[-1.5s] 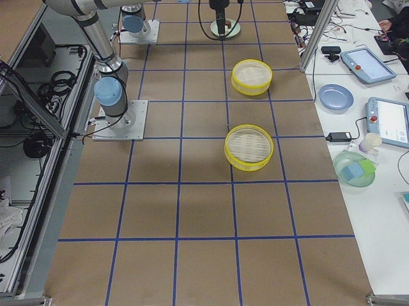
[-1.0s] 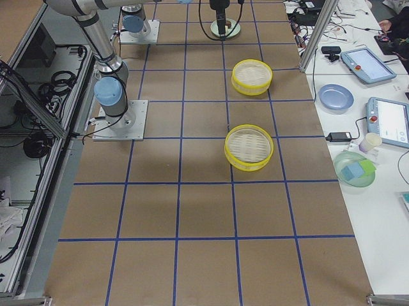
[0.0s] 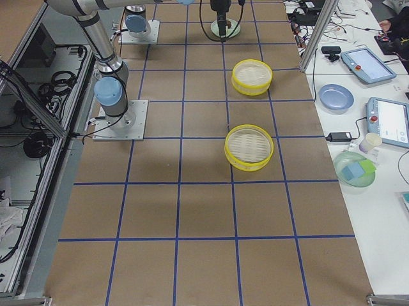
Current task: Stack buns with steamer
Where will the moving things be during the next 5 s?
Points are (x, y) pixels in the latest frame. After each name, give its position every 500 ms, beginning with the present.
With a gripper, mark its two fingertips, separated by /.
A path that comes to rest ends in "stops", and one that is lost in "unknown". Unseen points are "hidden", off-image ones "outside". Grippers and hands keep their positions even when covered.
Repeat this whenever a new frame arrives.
white bun: hidden hidden hidden hidden hidden (238, 24) (246, 33) hidden hidden hidden hidden
left gripper: (223, 42)/(223, 38) (223, 43)/(223, 39) (224, 43)/(224, 39) (224, 44)/(224, 40) (224, 44)/(224, 40) (224, 45)/(224, 41) (228, 49)/(228, 45) (238, 78)/(239, 75) (253, 129)/(257, 126) (256, 146)/(259, 142) (256, 157)/(259, 153)
right gripper: outside outside outside (227, 26)/(234, 26) (231, 25)/(237, 25) (234, 24)/(241, 24) (242, 33)/(249, 32) (245, 43)/(253, 42) (244, 54)/(251, 53) (244, 56)/(253, 55) (244, 57)/(255, 56)

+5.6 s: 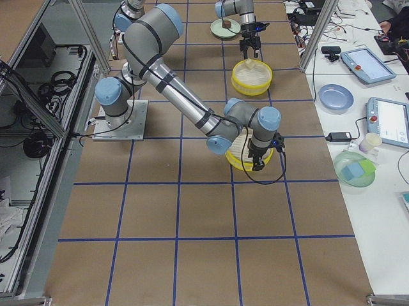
yellow steamer tray: (249, 147) (248, 145) (248, 141) (255, 99) (257, 78) (255, 68) (255, 66) (254, 68) stops
brown bun: (226, 24) (226, 24) (226, 24) (226, 24) hidden hidden hidden hidden hidden hidden (240, 13)
left gripper: (256, 170)/(259, 166) (256, 166)/(259, 163) (255, 160)/(258, 158) (258, 116)/(260, 113) (256, 92)/(258, 89) (252, 79)/(254, 77) (251, 77)/(253, 74) (251, 79)/(252, 76) (250, 80)/(252, 77) stops
right gripper: (245, 58)/(257, 57) (247, 41)/(257, 41) (248, 24)/(256, 26) (232, 16)/(236, 14) (227, 15)/(230, 12) (227, 17)/(231, 15) (228, 20)/(232, 17) (228, 22)/(231, 19) (231, 20)/(235, 17) (234, 17)/(238, 14) (238, 15)/(241, 12)

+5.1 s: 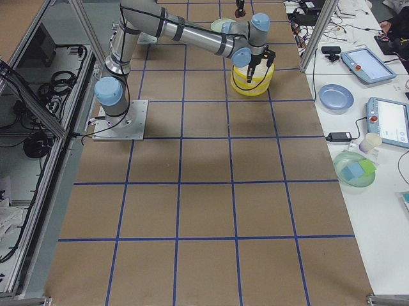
brown bun: (240, 13) (241, 15) (242, 16) (248, 29) (253, 42) (256, 55) (260, 68) stops
left gripper: (249, 83)/(251, 79) (249, 83)/(251, 78) (248, 82)/(250, 77) (241, 65)/(242, 61) (237, 56)/(237, 52) (234, 50)/(234, 46) (231, 44)/(231, 40) stops
right gripper: (238, 15)/(242, 11) (239, 16)/(244, 13) (240, 17)/(246, 15) (245, 30)/(252, 28) (246, 38)/(255, 36) (246, 43)/(255, 41) (245, 48)/(256, 45) (243, 33)/(253, 30) (241, 13)/(249, 10) outside outside

